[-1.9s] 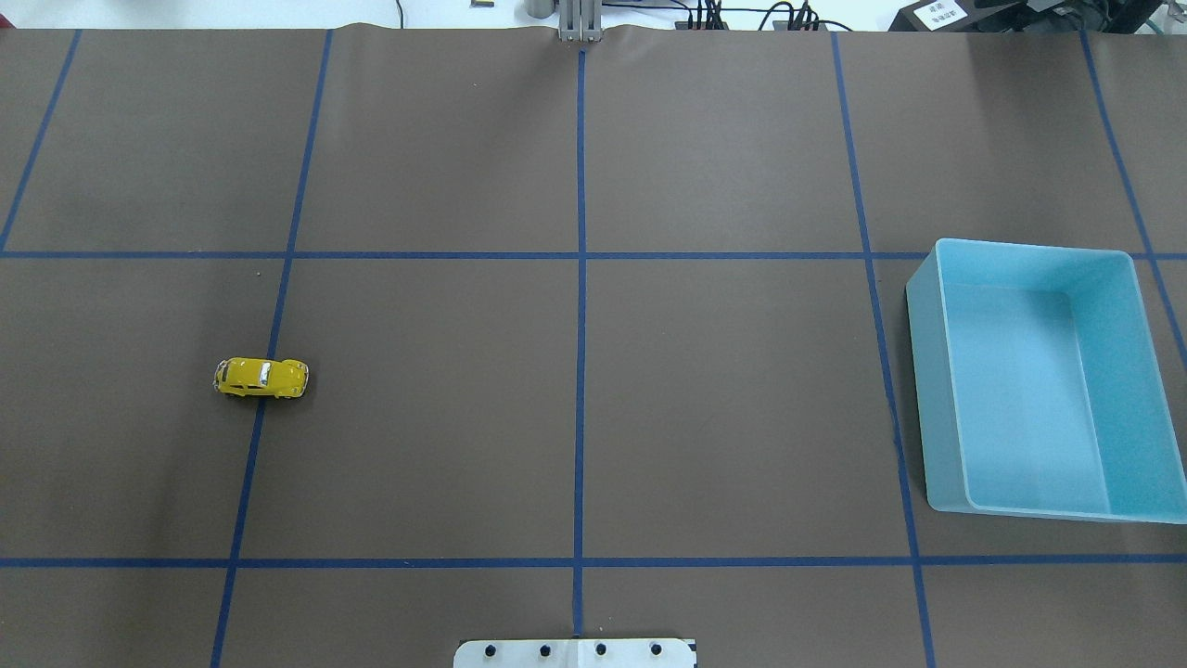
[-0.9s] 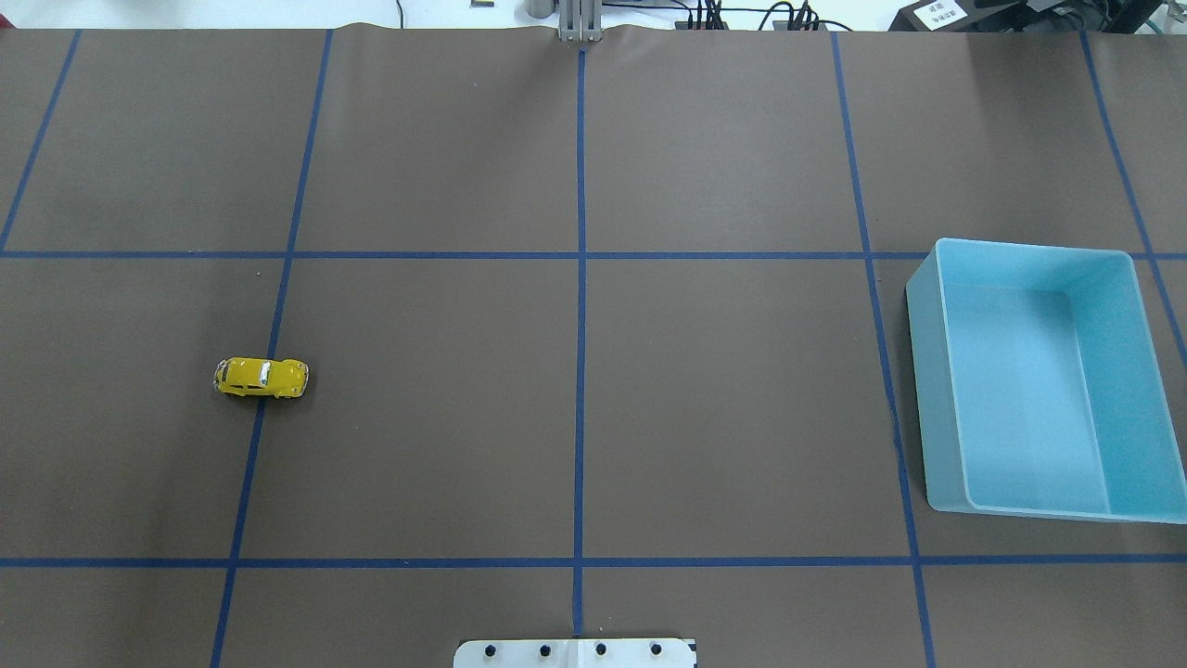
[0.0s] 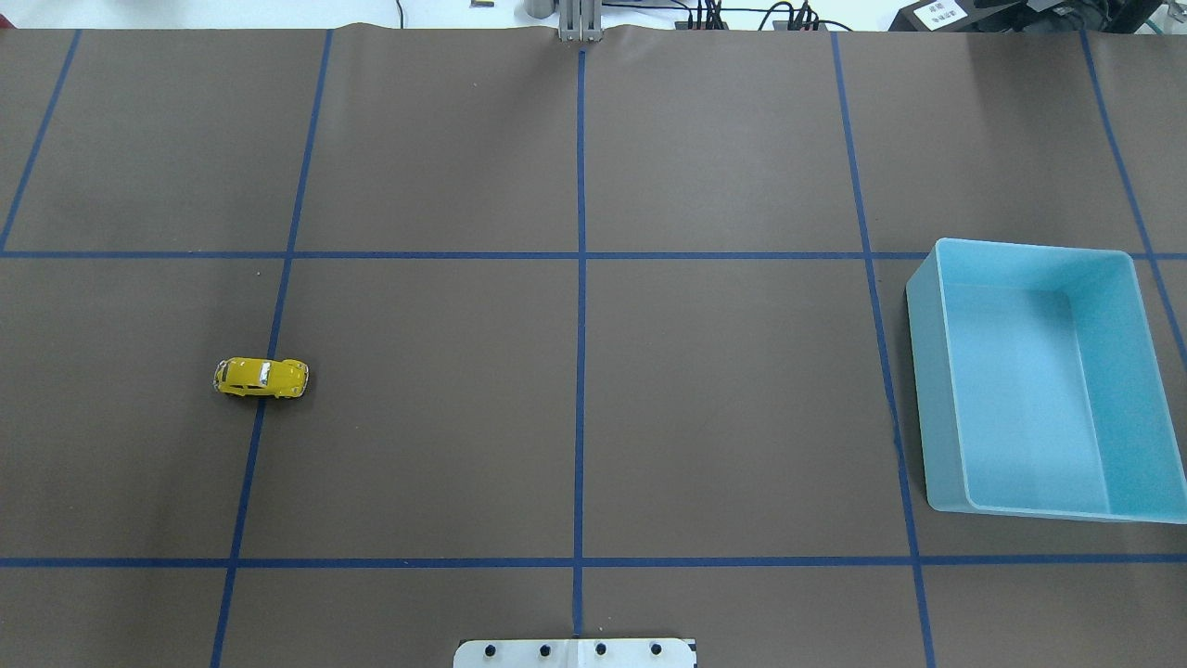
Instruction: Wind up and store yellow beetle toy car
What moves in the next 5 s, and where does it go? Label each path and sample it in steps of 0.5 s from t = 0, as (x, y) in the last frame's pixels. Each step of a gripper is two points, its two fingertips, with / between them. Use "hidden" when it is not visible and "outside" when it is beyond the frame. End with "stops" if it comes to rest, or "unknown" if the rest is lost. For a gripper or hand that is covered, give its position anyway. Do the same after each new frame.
robot's left gripper: outside outside outside outside outside (51, 225)/(85, 295) (131, 244)/(137, 322) (188, 268)/(178, 345) (209, 275)/(195, 347) (240, 321)/(224, 390) (250, 331)/(235, 397)

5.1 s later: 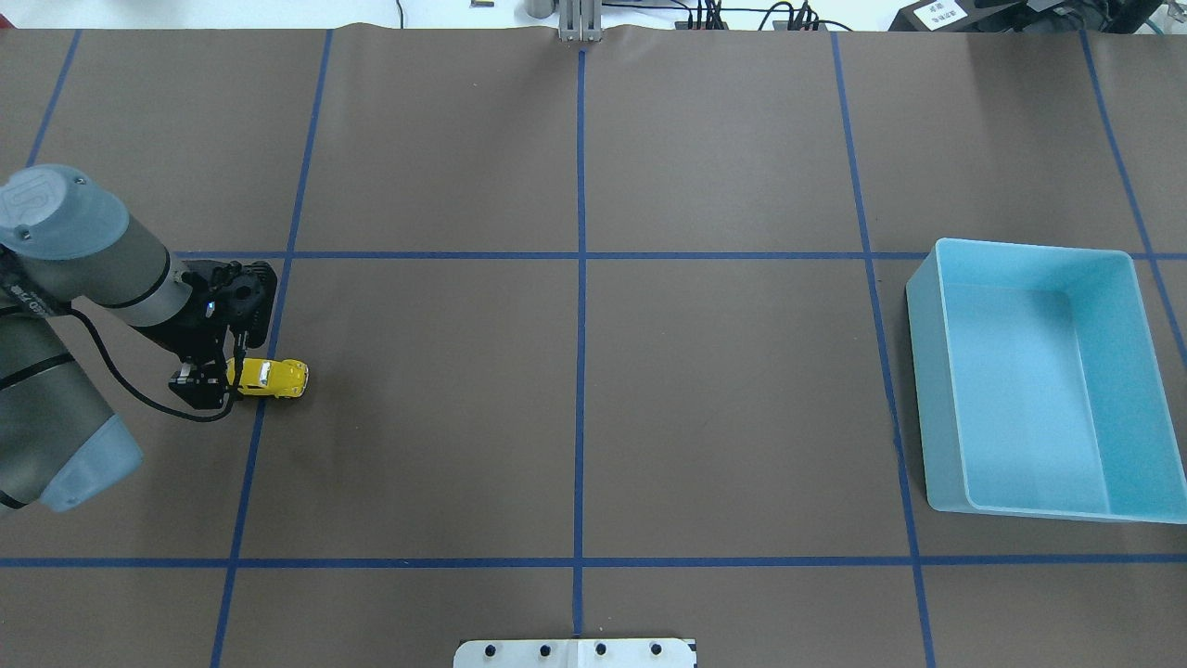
robot's left gripper: (252, 331)/(238, 396) (261, 331)/(250, 395) (268, 340)/(257, 403) (278, 340)/(267, 402) (280, 342)/(268, 404) (279, 344)/(267, 406) (279, 358)/(270, 403) (278, 376)/(271, 407) (288, 369)/(281, 402) stops

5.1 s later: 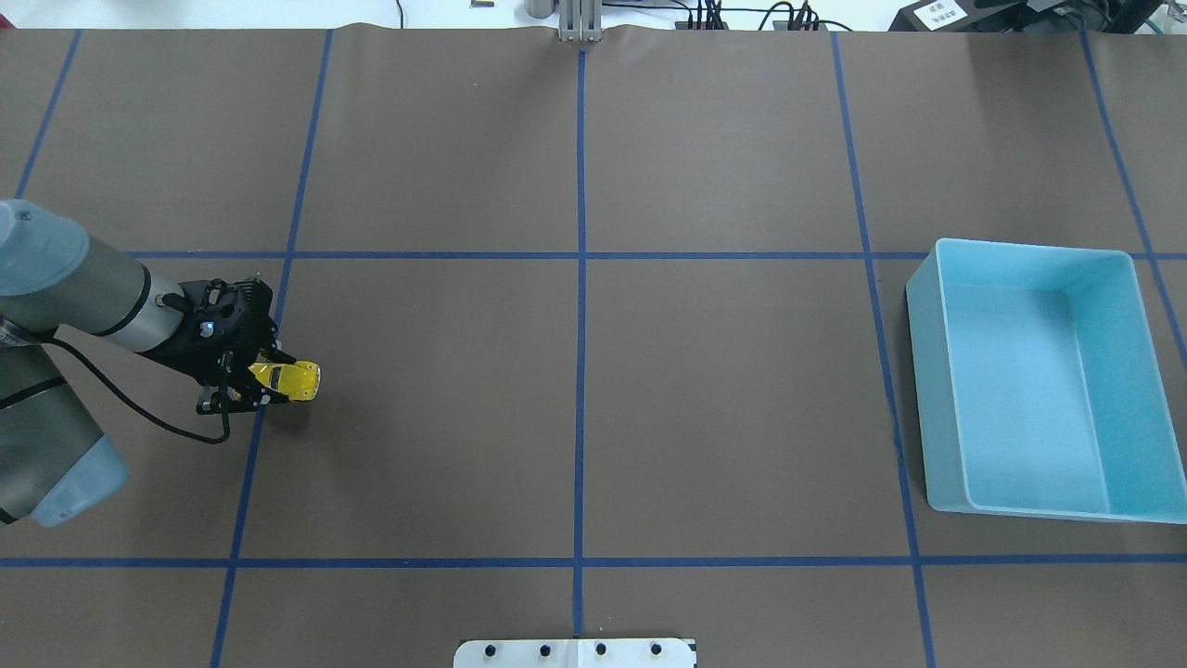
yellow beetle toy car: (273, 377) (261, 384) (250, 392) (238, 399) (216, 392) (197, 393) (165, 390) (134, 393) (102, 391) (72, 393) (44, 399)
robot's left gripper: (291, 366)/(284, 399) (283, 375)/(275, 407) (274, 380)/(265, 412) (255, 386)/(246, 418) (233, 381)/(223, 412) (213, 382)/(203, 413) (181, 378)/(169, 408) (151, 381)/(139, 412) (120, 379)/(107, 410) (85, 378)/(73, 409) (53, 387)/(36, 428)

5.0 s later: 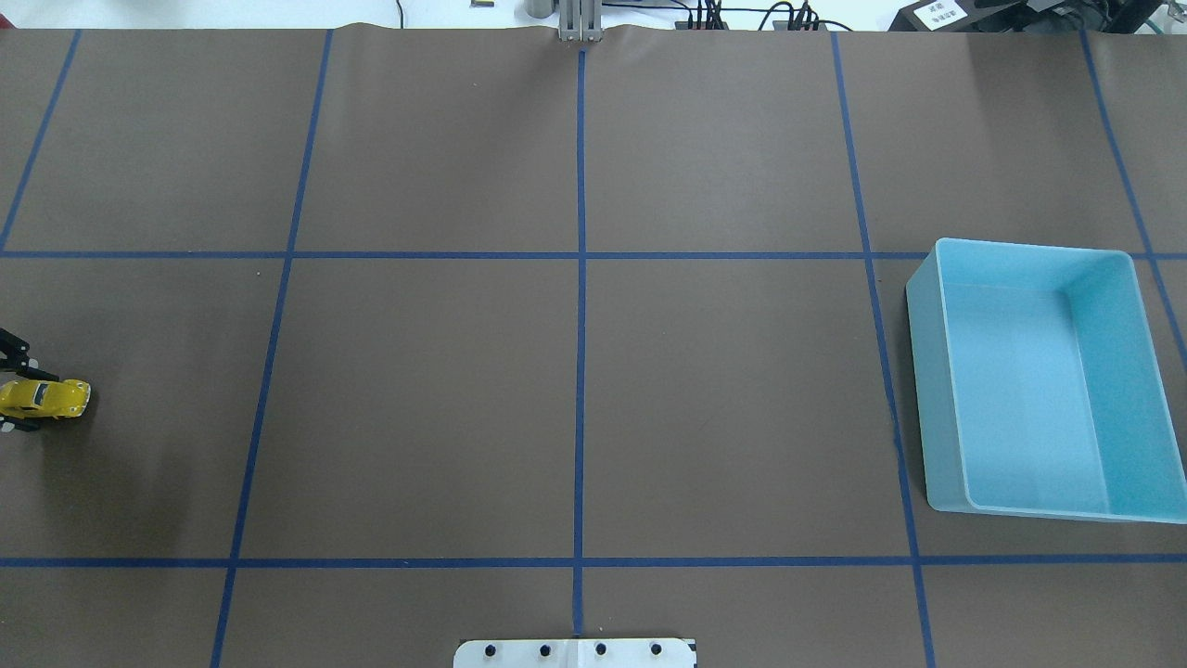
yellow beetle toy car: (43, 399) (84, 399) (326, 410) (600, 419) (783, 423) (860, 425) stops
robot's left gripper: (54, 387)/(38, 427) (27, 378)/(1, 443) (19, 374)/outside (30, 351)/(10, 416) (44, 332)/(40, 388) (47, 319)/(60, 361) (24, 279)/(60, 303) outside/(30, 242) outside/(13, 228) outside outside
robot's right gripper: outside outside outside outside outside outside outside outside outside outside (1110, 191)/(1176, 173)

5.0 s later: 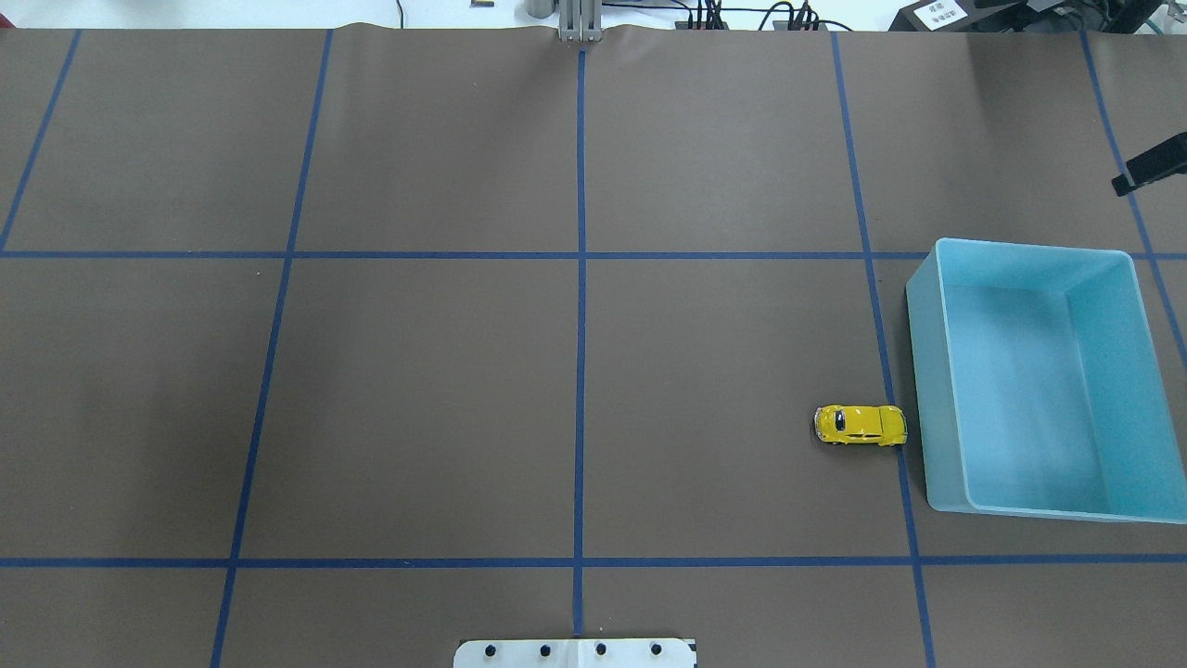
yellow beetle toy car: (861, 425) (861, 425) (861, 425) (861, 425) (861, 425) (861, 425) (861, 425) (866, 420) (888, 403) (910, 385) (974, 373)
robot's right gripper: (1115, 192)/(1181, 175) (998, 189)/(1058, 156) (892, 270)/(942, 225) (816, 366)/(849, 307) (823, 409)/(836, 339) (831, 444)/(835, 373) (850, 454)/(851, 385) (845, 459)/(845, 395) (850, 448)/(849, 415) (865, 427)/(866, 391) (953, 387)/(952, 347)

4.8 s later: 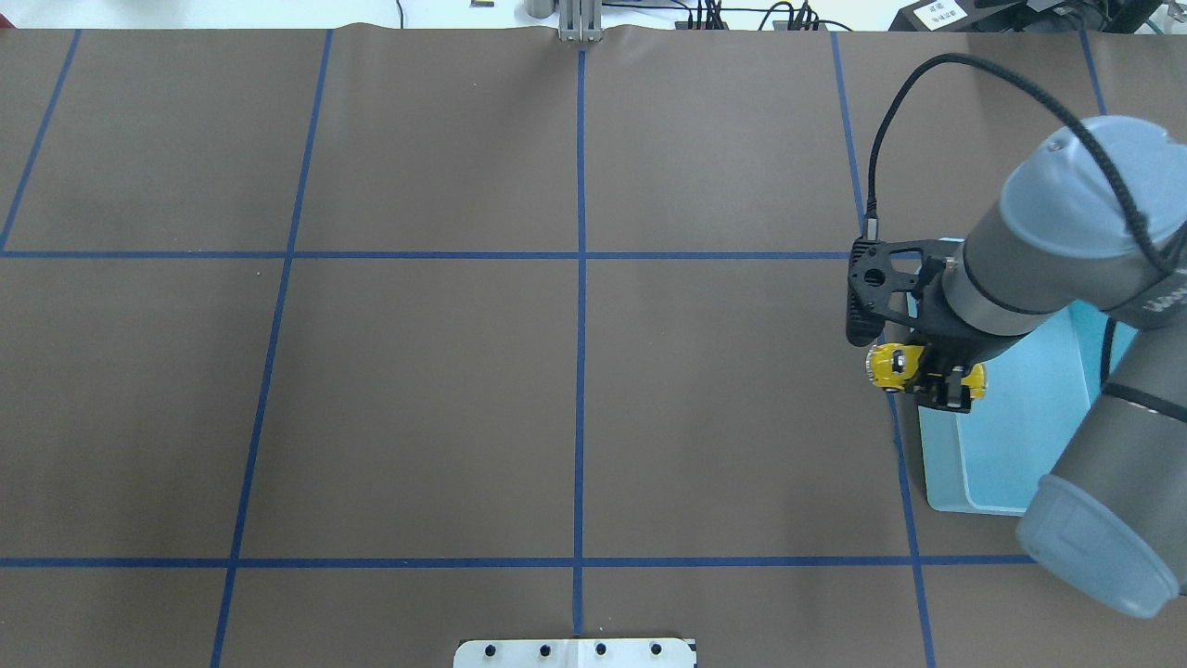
yellow beetle toy car: (926, 373) (1058, 376) (1070, 392) (1069, 395) (1053, 392) stops
robot's right gripper: (908, 393)/(909, 353) (1055, 398)/(1049, 359) (1060, 413)/(1058, 380) (1058, 415)/(1057, 383) (1043, 409)/(1042, 378) (1043, 425)/(1041, 359) outside outside outside outside outside

